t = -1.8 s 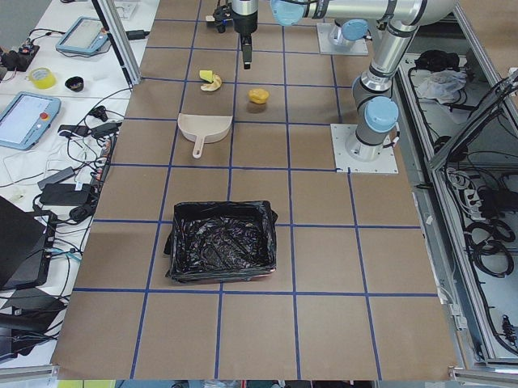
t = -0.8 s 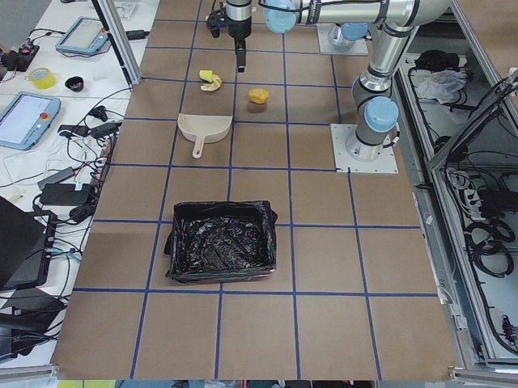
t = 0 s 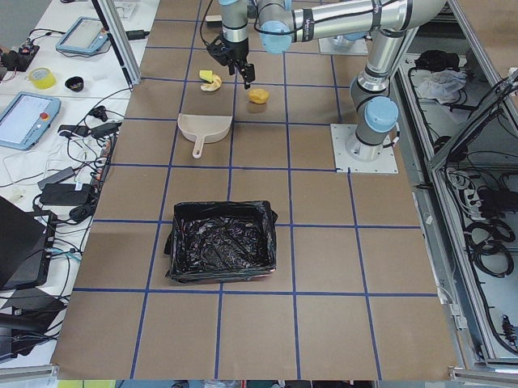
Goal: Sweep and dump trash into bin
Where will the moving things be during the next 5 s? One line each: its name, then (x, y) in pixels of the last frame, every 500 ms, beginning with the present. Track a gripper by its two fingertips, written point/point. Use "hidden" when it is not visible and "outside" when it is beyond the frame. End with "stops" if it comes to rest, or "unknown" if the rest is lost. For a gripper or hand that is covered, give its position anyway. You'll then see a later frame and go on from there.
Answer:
beige dustpan: (204, 131) (204, 131) (204, 131) (204, 131) (204, 131) (204, 131) (204, 131) (204, 131) (203, 129) (200, 125) (199, 118)
robot's left gripper: (247, 89)/(232, 76) (238, 95)/(217, 90) (230, 106)/(208, 104) (214, 124)/(192, 121) (208, 134)/(186, 130) (205, 138)/(184, 135) (205, 146)/(186, 145) (207, 152)/(188, 152) (204, 156)/(195, 156) (201, 151)/(193, 152) (199, 140)/(191, 141)
robot's right gripper: outside outside outside (246, 1)/outside (250, 8)/outside (251, 10)/(248, 1) (247, 13)/(244, 2) (246, 17)/(243, 6) (250, 19)/(248, 9) stops

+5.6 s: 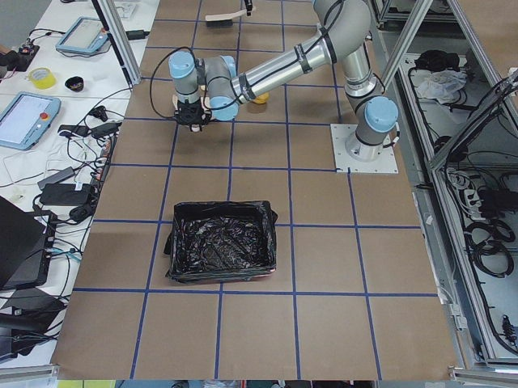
beige dustpan: (200, 107) (204, 101) (206, 97) (208, 94) (209, 91) (210, 91) (211, 90) (211, 89) (212, 87) (214, 87) (226, 98)
hand brush with black bristles: (227, 17) (219, 14) (217, 23) (219, 38) (221, 54) hidden hidden hidden hidden (252, 43) (259, 53)
robot's left gripper: (201, 130)/(192, 130) (204, 126)/(196, 126) (207, 119)/(199, 119) (208, 116)/(201, 116) (209, 114)/(201, 114) (210, 113)/(202, 113) (210, 114)/(203, 114) (206, 110)/(199, 109) (205, 110)/(197, 110) (213, 111)/(204, 111) (227, 121)/(218, 121)
robot's right gripper: (248, 17)/(248, 14) (241, 12)/(240, 9) (236, 22)/(236, 19) (237, 46)/(237, 43) (243, 61)/(244, 58) (249, 75)/(249, 72) (246, 77)/(247, 74) (248, 59)/(248, 55) (255, 42)/(255, 39) (270, 44)/(270, 41) (283, 56)/(284, 53)

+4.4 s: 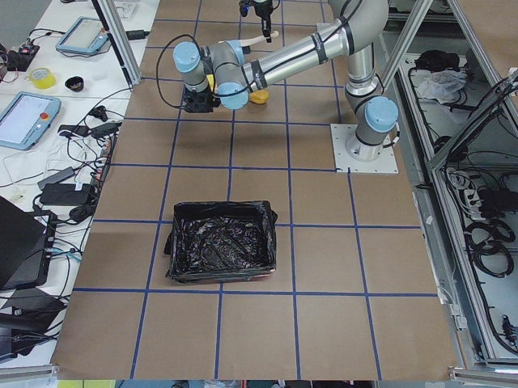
beige dustpan: (213, 86) (225, 97) (237, 108) (249, 120) (255, 120) (258, 117) (257, 110) (250, 100) (245, 92) (244, 86) (243, 81)
hand brush with black bristles: (252, 42) (259, 52) (265, 62) (272, 71) hidden hidden hidden hidden hidden hidden (240, 34)
yellow and green sponge: (210, 81) hidden hidden hidden hidden hidden hidden hidden (239, 92) hidden hidden
golden bread roll: (258, 96) (258, 96) (258, 96) (258, 96) hidden hidden hidden hidden (254, 88) (252, 83) (250, 77)
robot's left gripper: (212, 111)/(203, 110) (225, 120)/(216, 119) (243, 133)/(235, 132) (253, 144)/(244, 143) (257, 141)/(248, 141) (265, 139)/(257, 140) (262, 133)/(254, 133) (252, 123)/(244, 122) (248, 116)/(240, 115) (253, 111)/(245, 110) (245, 102)/(237, 102)
robot's right gripper: (269, 44)/(269, 40) (282, 55)/(282, 51) (290, 69)/(290, 65) (293, 74)/(293, 70) (294, 77)/(294, 74) (294, 87)/(294, 84) (296, 94)/(297, 90) (300, 85)/(301, 82) (292, 64)/(292, 60) (279, 49)/(279, 45) (265, 34)/(265, 31)

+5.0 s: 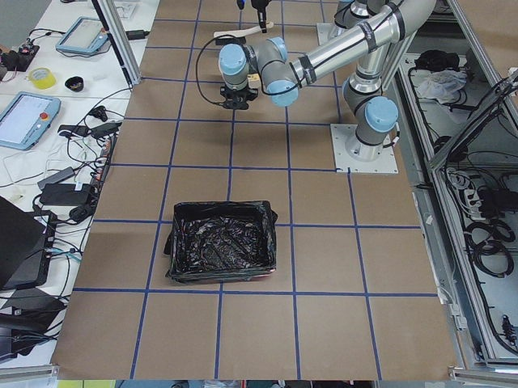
beige dustpan: (243, 81) (229, 87) (216, 92) (206, 112) (201, 144) (204, 176) (209, 208) (215, 233) (222, 254) (228, 273) (224, 269)
hand brush with black bristles: (240, 34) (232, 26) (224, 17) (221, 14) (224, 16) (224, 15) (224, 13) (224, 13) stops
yellow and green sponge: hidden hidden hidden hidden (199, 145) (203, 172) (208, 204) (215, 228) (224, 247) (231, 263) (228, 254)
pale curved bread piece: hidden hidden hidden hidden hidden hidden (223, 227) (227, 239) (233, 259) (239, 277) hidden
golden bread roll: (250, 77) (239, 78) (227, 80) (219, 96) (214, 126) (217, 158) (222, 190) (229, 214) (238, 233) (247, 249) (245, 237)
robot's left gripper: (245, 102)/(237, 102) (231, 108)/(222, 107) (221, 123)/(211, 122) (218, 153)/(207, 154) (218, 185)/(207, 186) (224, 224)/(212, 227) (233, 261)/(222, 264) (245, 285)/(233, 289) (250, 308)/(238, 312) (252, 321)/(239, 324) (230, 294)/(216, 294)
robot's right gripper: (264, 34)/(264, 31) (249, 19)/(249, 15) (242, 13)/(242, 9) (241, 15)/(241, 12) (245, 16)/(245, 13) (246, 17)/(246, 14) (246, 14)/(246, 11) (245, 12)/(245, 9) (244, 17)/(244, 14) stops

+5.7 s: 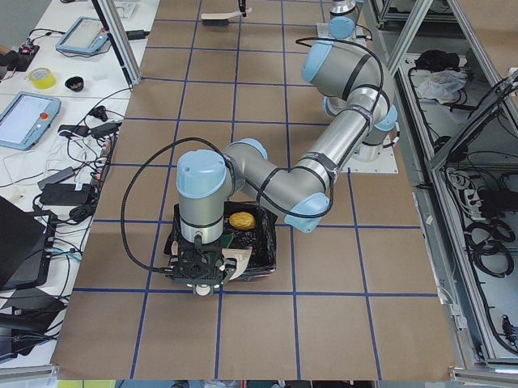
beige dustpan: (219, 264) (224, 241) (223, 213) (217, 181) (205, 158) (196, 146) (190, 137) (193, 133) (196, 129) (200, 127) (203, 129)
robot's left gripper: (212, 293)/(197, 292) (216, 269)/(202, 268) (206, 239)/(193, 236) (201, 207)/(189, 205) (193, 182)/(183, 181) (187, 168)/(178, 167) (186, 161)/(178, 160) (189, 155)/(181, 156) (192, 149)/(184, 149) (201, 148)/(193, 148) (201, 149)/(193, 149)
robot's right gripper: (244, 18)/(244, 15) (244, 19)/(245, 16) (244, 20)/(244, 13) (243, 18)/(244, 10) (240, 10)/(241, 0) outside outside outside (238, 0)/outside stops

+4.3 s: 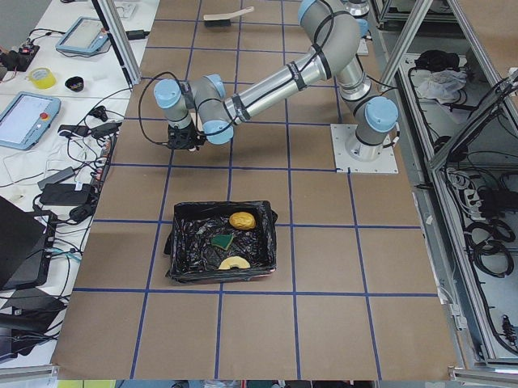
robot's left gripper: (198, 149)/(190, 149) (202, 148)/(194, 148) (201, 150)/(192, 150) (203, 148)/(185, 146) (199, 143)/(175, 140) (191, 136)/(168, 128) (192, 121)/(175, 105) (206, 104)/(196, 88) (210, 79)/(208, 64) (238, 61)/(237, 46) (255, 51)/(256, 35)

